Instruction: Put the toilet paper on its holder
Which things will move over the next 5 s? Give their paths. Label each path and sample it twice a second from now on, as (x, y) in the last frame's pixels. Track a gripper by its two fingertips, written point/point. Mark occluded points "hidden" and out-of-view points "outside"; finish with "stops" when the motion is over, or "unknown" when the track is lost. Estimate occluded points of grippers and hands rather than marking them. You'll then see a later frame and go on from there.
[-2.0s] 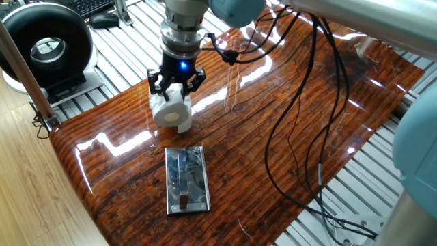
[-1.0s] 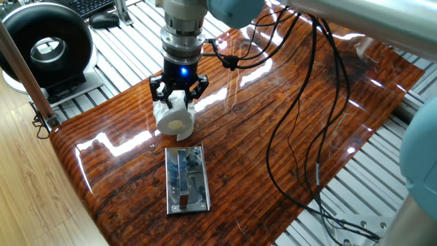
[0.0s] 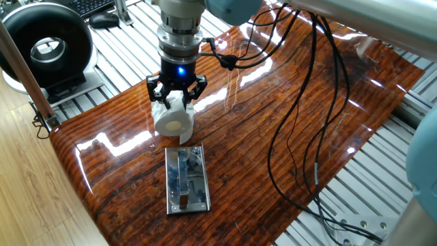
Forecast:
white toilet paper roll: (172, 115) (172, 115) (173, 116) (173, 116) (176, 127) (177, 132) (178, 135) (178, 136) (178, 136) (176, 135) (173, 132)
gripper: (175, 110)/(175, 110) (175, 111)/(175, 111) (176, 114)/(176, 114) (178, 118)/(178, 118) (178, 123)/(179, 123) (180, 127)/(180, 127) (181, 129)/(181, 129) (182, 131)/(182, 131) (182, 132)/(182, 132) (180, 131)/(181, 131) (178, 130)/(178, 130)

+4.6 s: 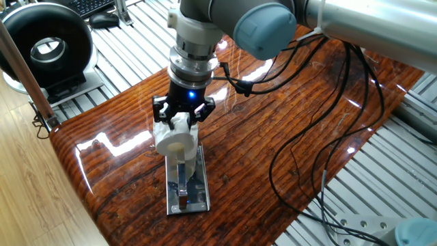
white toilet paper roll: (175, 135) (173, 132) (170, 129) (168, 127) (170, 128) (171, 129) (172, 129) (174, 131) (176, 139) (177, 145) (177, 147)
gripper: (179, 130)/(179, 130) (176, 128)/(177, 128) (173, 126)/(174, 126) (173, 126)/(174, 126) (175, 127)/(176, 127) (179, 128)/(179, 128) (184, 130)/(184, 130) (183, 133)/(183, 133) (183, 141)/(183, 141) (185, 149)/(185, 149) (188, 155)/(188, 155)

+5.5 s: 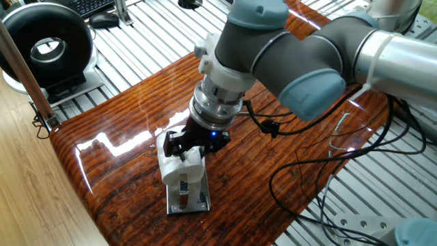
white toilet paper roll: (180, 156) (182, 160) (184, 163) (184, 163) (181, 166) (178, 171) stops
gripper: (189, 160)/(190, 160) (192, 164)/(193, 164) (190, 167)/(193, 166) (187, 169)/(197, 168) (181, 171)/(203, 169) (178, 170)/(207, 165) (186, 164)/(208, 159) (197, 147)/(215, 141) (223, 123)/(223, 123) (236, 112)/(236, 112) (237, 111)/(237, 111)

